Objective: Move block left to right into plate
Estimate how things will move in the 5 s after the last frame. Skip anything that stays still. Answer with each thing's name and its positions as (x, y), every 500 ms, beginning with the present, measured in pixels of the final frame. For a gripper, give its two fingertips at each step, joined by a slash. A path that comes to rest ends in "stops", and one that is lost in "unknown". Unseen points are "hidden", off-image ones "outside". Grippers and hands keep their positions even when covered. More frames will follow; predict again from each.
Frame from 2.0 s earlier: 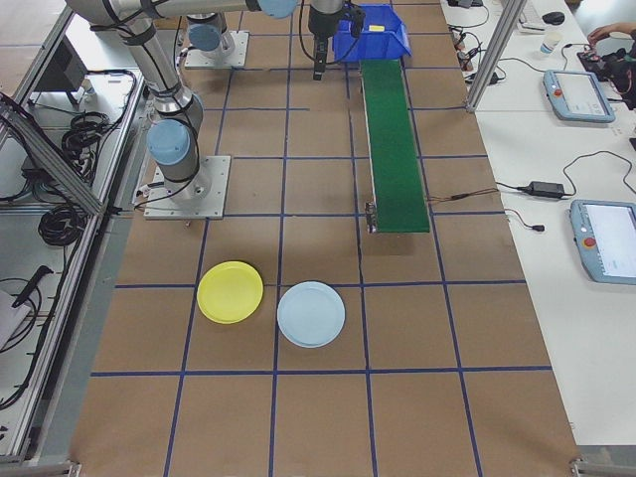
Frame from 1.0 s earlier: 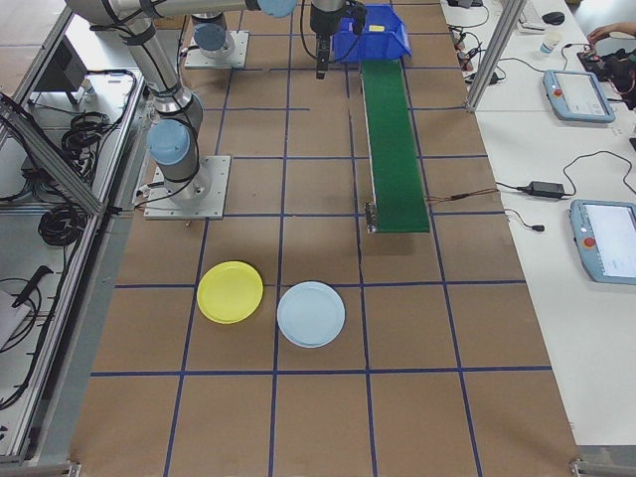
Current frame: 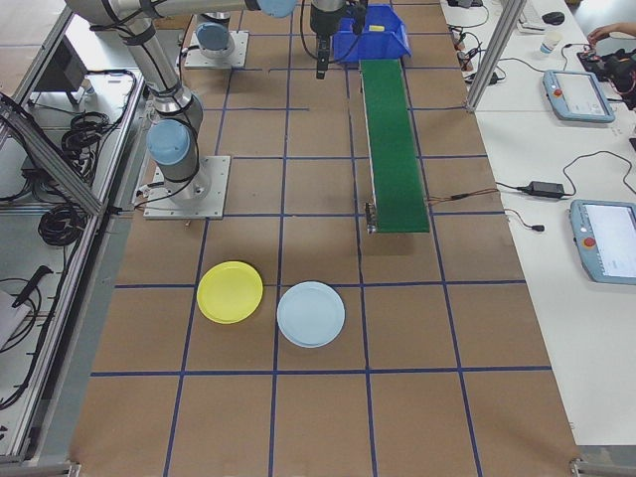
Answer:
purple block: hidden hidden hidden hidden hidden (378, 18) (381, 34) (388, 59) (390, 71) (391, 77) (391, 83)
left gripper: (320, 80)/(322, 74) (320, 80)/(322, 74) (320, 80)/(322, 74) (320, 80)/(322, 74) (320, 81)/(322, 75) (320, 82)/(322, 76) (320, 83)/(322, 77) (321, 83)/(323, 77) (322, 85)/(324, 79) (324, 88)/(326, 82) (353, 117)/(357, 110)
right gripper: outside outside (381, 9)/(380, 4) (379, 12)/(378, 7) (377, 17)/(377, 10) (375, 21)/(375, 14) (378, 32)/(378, 25) (384, 48)/(383, 40) (385, 38)/(384, 31) (385, 17)/(384, 11) outside

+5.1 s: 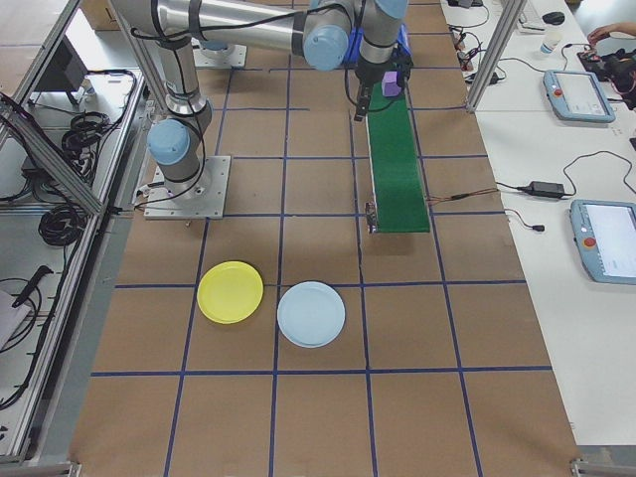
purple block: (392, 84) hidden hidden hidden hidden hidden hidden hidden (399, 140) (399, 146) (400, 153)
yellow block: hidden hidden (376, 27) (376, 9) (376, 22) (376, 55) (377, 65) (378, 74) (379, 82) (380, 88) (381, 94)
left gripper: (358, 121)/(362, 114) (377, 151)/(381, 143) (394, 172)/(397, 163) (404, 173)/(405, 164) (408, 175)/(408, 165) stops
right gripper: outside outside (376, 27)/(376, 20) (376, 10)/(376, 6) (376, 24)/(376, 19) (377, 59)/(376, 50) outside outside outside outside outside

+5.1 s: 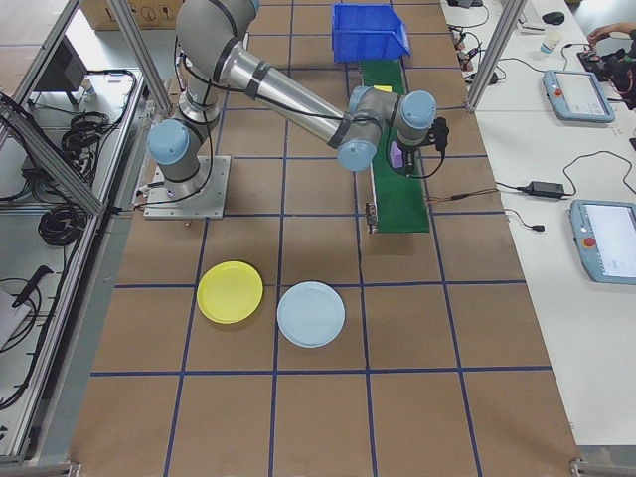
purple block: (400, 154) (402, 161) (404, 169) (404, 179) (395, 199) (366, 239) (329, 283) (314, 297) (299, 312) stops
yellow block: (382, 95) hidden hidden hidden hidden hidden (387, 137) (388, 144) (388, 151) (389, 158) (390, 165)
left gripper: (409, 174)/(408, 164) (408, 178)/(407, 167) (407, 182)/(406, 170) (404, 188)/(404, 175) (393, 206)/(396, 193) (362, 244)/(368, 233) (329, 283)/(336, 271) (331, 281)/(337, 269) (333, 279)/(338, 267) (354, 249)/(358, 237) (380, 212)/(382, 200)

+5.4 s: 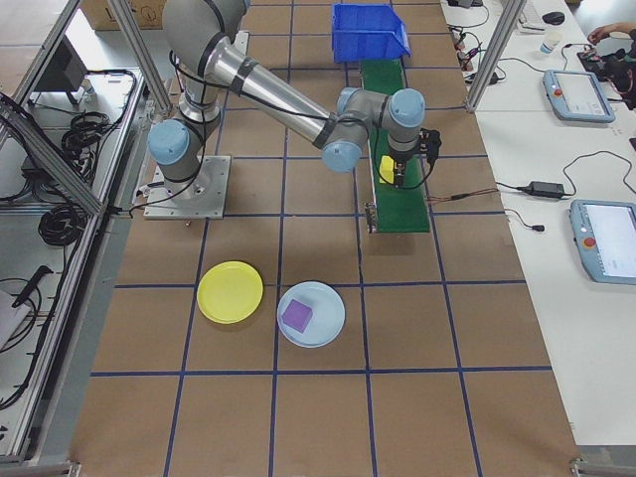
yellow block: (391, 170) (391, 174) (391, 179) (391, 183) (353, 214) (310, 248) (266, 275) (232, 295) stops
left gripper: (399, 186)/(399, 174) (398, 189)/(399, 176) (397, 192)/(399, 179) (397, 194)/(399, 182) (358, 224)/(360, 211) (315, 256)/(316, 244) (262, 279)/(271, 270) (229, 290)/(244, 284) (266, 263)/(277, 256) (303, 225)/(310, 217) (336, 159)/(339, 151)

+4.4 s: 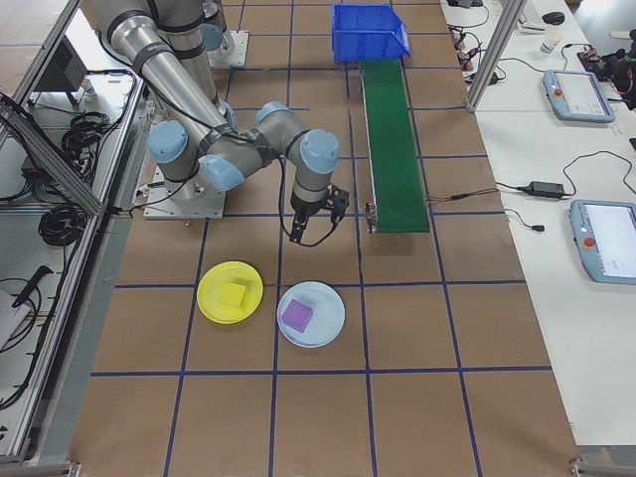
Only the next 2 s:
left gripper: (294, 242)/(301, 236) (330, 171)/(335, 163) (339, 137)/(343, 130) (344, 109)/(348, 102) (348, 90)/(351, 83)

